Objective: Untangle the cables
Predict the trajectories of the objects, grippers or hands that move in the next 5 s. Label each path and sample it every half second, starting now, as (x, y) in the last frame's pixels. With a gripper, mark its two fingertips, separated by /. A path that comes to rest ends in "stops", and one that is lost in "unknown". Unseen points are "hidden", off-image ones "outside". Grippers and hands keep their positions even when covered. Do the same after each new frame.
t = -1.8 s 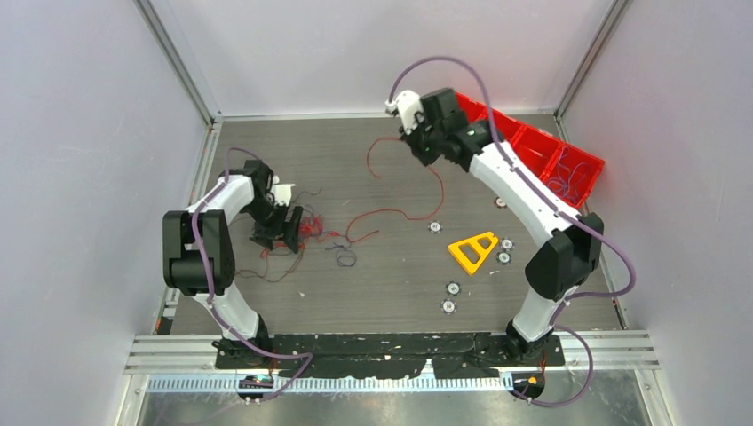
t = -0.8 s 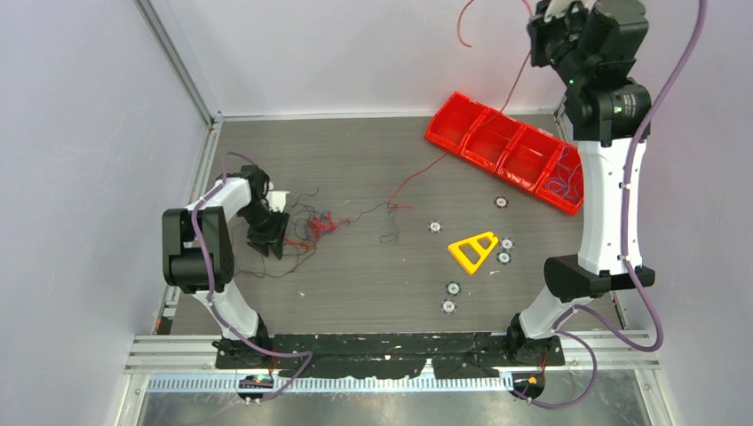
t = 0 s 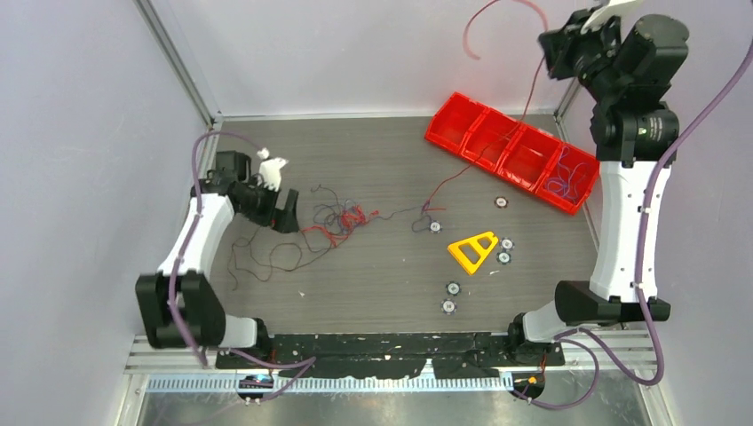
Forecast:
long red cable: (497, 96) (483, 100) (489, 98) (523, 84) (557, 71) (578, 110) (577, 97) (575, 95) (572, 94) (564, 94) (548, 102)
bundle of red, purple and dark cables: (347, 219) (349, 219) (351, 220) (345, 226) (339, 232) stops
robot's left gripper: (273, 218)/(300, 228) (389, 201)/(396, 230) (410, 213)/(410, 215) (341, 241)/(341, 242) (323, 233)/(328, 255) (321, 228)/(331, 257) (319, 225)/(329, 254) (316, 225)/(327, 255) stops
robot's right gripper: (541, 36)/(543, 36) (510, 62)/(511, 61) (518, 67)/(519, 66) (580, 26)/(581, 26) (586, 32)/(588, 32) (622, 1)/(623, 1) (620, 0)/(622, 0) (602, 21)/(603, 21) (621, 17)/(623, 17) (590, 43)/(591, 43) (552, 112)/(553, 112)

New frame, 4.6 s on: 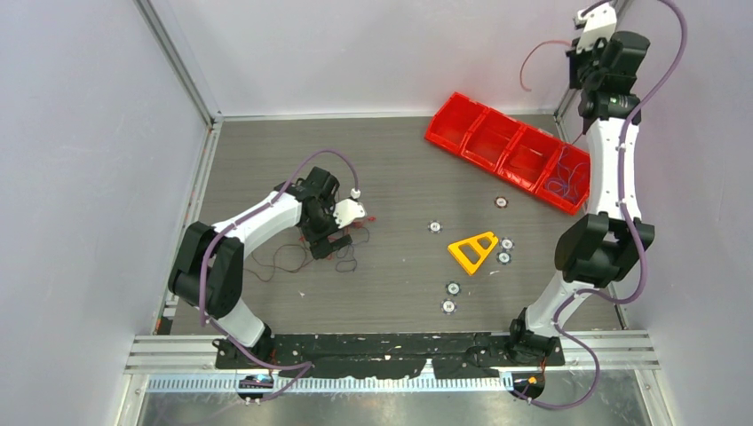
long red cable: (559, 101) (545, 103) (532, 103) (534, 108) (545, 131) (545, 141) (539, 149) (533, 155) stops
robot's right gripper: (576, 62)/(577, 62) (552, 113)/(553, 114) (537, 78)/(538, 79) (551, 89)/(552, 89) (562, 126)/(563, 126) (572, 132)/(573, 131) (546, 134)/(547, 133) (514, 153)/(530, 146) (556, 142)/(587, 135) (558, 170)/(574, 172) (553, 177)/(563, 179)

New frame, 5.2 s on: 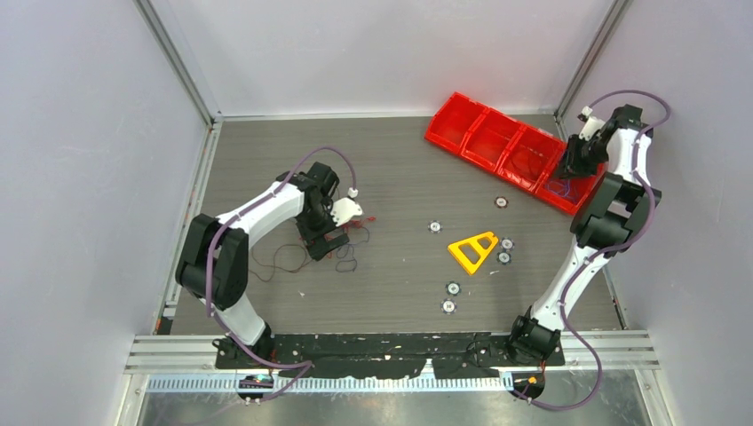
thin brown cable: (269, 255) (269, 255) (269, 255) (269, 255) (269, 255) (269, 255) (269, 255) (269, 255) (269, 255) (270, 248) (277, 209)
robot's left gripper: (307, 230)/(319, 258) (306, 231)/(318, 258) (305, 232)/(317, 259) (306, 227)/(319, 255) (306, 227)/(318, 255) (307, 216)/(324, 243) (297, 232)/(319, 240) (284, 235)/(299, 232) (237, 233)/(266, 243) (249, 243)/(250, 244) (260, 150)/(261, 150)
robot's right gripper: (553, 176)/(557, 177) (550, 154)/(551, 154) (528, 147)/(528, 147) (533, 167)/(534, 166) (535, 162)/(546, 151) (533, 143)/(555, 127) (444, 158)/(459, 147) (351, 214)/(361, 200) (341, 230)/(352, 215) (348, 214)/(359, 198) (337, 167)/(351, 144)

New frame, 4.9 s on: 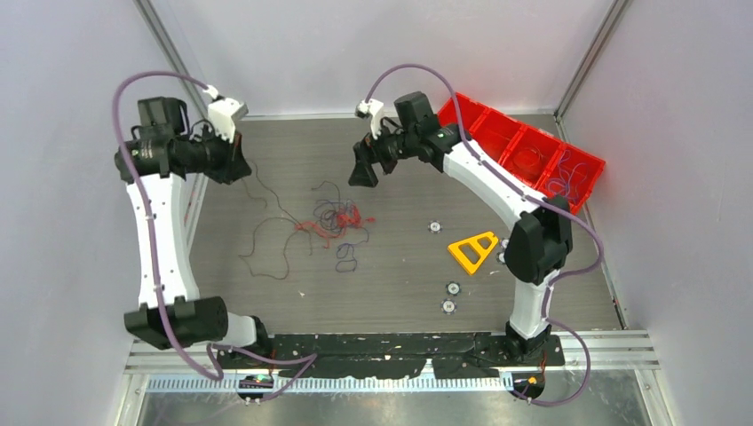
thin brown cable: (271, 221) (294, 179) (291, 148) (274, 131) (257, 114) (247, 117) (249, 124) (247, 125) (280, 137) (289, 160) (303, 158)
bundle of red, purple and dark cables: (338, 226) (341, 222) (350, 227) (353, 231) (356, 235) (357, 235) (358, 235) (358, 235) (325, 206) (326, 240) (332, 257)
robot's left gripper: (251, 169)/(252, 170) (274, 119)/(275, 119) (258, 74)/(259, 75) (228, 34)/(229, 35) outside outside (159, 10)/(160, 10) (156, 13)/(158, 14) (228, 130)/(229, 130) (244, 157)/(245, 156) (239, 136)/(240, 136)
robot's right gripper: (349, 184)/(363, 164) (292, 151)/(304, 117) (306, 204)/(310, 198) (335, 241)/(339, 236) (349, 256)/(352, 252) (352, 258)/(362, 245) (318, 204)/(328, 180) (308, 205)/(308, 204) (290, 122)/(290, 121) (290, 154)/(290, 154) (307, 123)/(307, 123)

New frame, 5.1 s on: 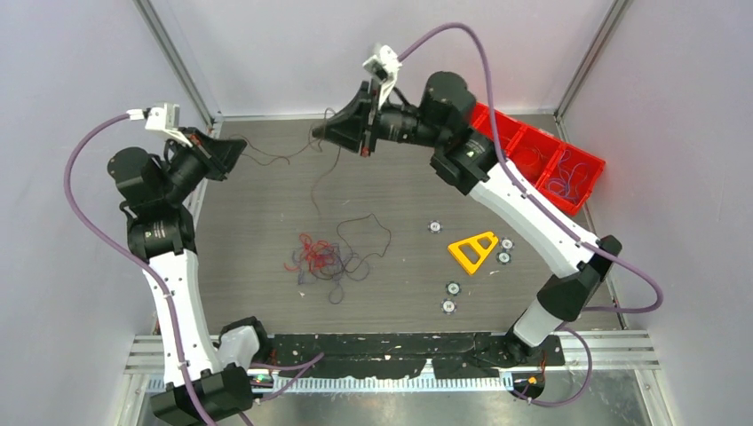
thin brown cable: (305, 157) (327, 182) (342, 211) (352, 212) (367, 208) (380, 211) (382, 222) (374, 228) (375, 233) (376, 234) (387, 197)
robot's left gripper: (243, 139)/(244, 139) (305, 171)/(306, 171) (322, 169)/(323, 169) (328, 159)/(329, 160) (319, 148)/(328, 152) (304, 178)/(323, 184) (316, 215)/(334, 220) (313, 215)/(331, 219) (309, 217)/(327, 221) stops
robot's right gripper: (310, 135)/(310, 134) (313, 166)/(314, 164) (331, 190)/(332, 184) (332, 194)/(338, 175) (331, 186)/(332, 185) (401, 203)/(402, 203) (400, 227)/(400, 226) (379, 244)/(379, 243) (374, 240)/(378, 231) (371, 242)/(375, 230) (373, 238)/(373, 238)

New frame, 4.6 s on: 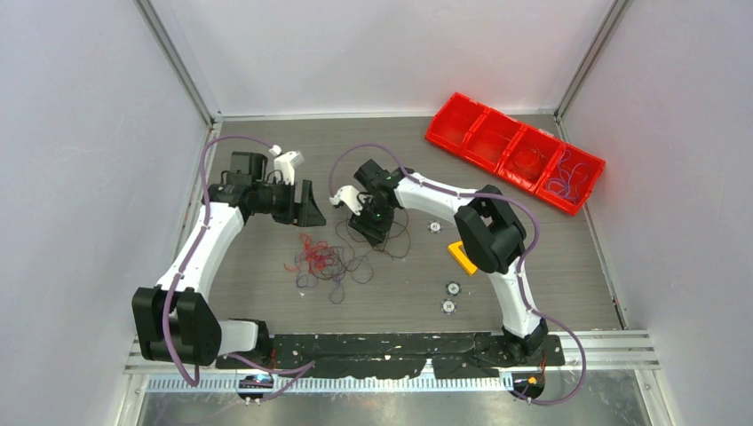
thin brown cable: (376, 234) (388, 192) (400, 151) (439, 118) (497, 93) (494, 103) (499, 126) (496, 140) stops
robot's left gripper: (306, 217)/(325, 221) (303, 213)/(321, 216) (300, 212)/(319, 214) (298, 208)/(317, 210) (297, 207)/(317, 210) (293, 213)/(313, 218) (292, 214)/(312, 219) stops
robot's right gripper: (372, 244)/(376, 232) (373, 238)/(373, 238) (375, 182)/(375, 181) (453, 98)/(454, 97) (495, 91)/(495, 91) (487, 105)/(488, 105) (506, 131)/(506, 130) (509, 144)/(509, 144) (515, 138)/(515, 138) (509, 136)/(510, 136) (488, 156)/(490, 154)

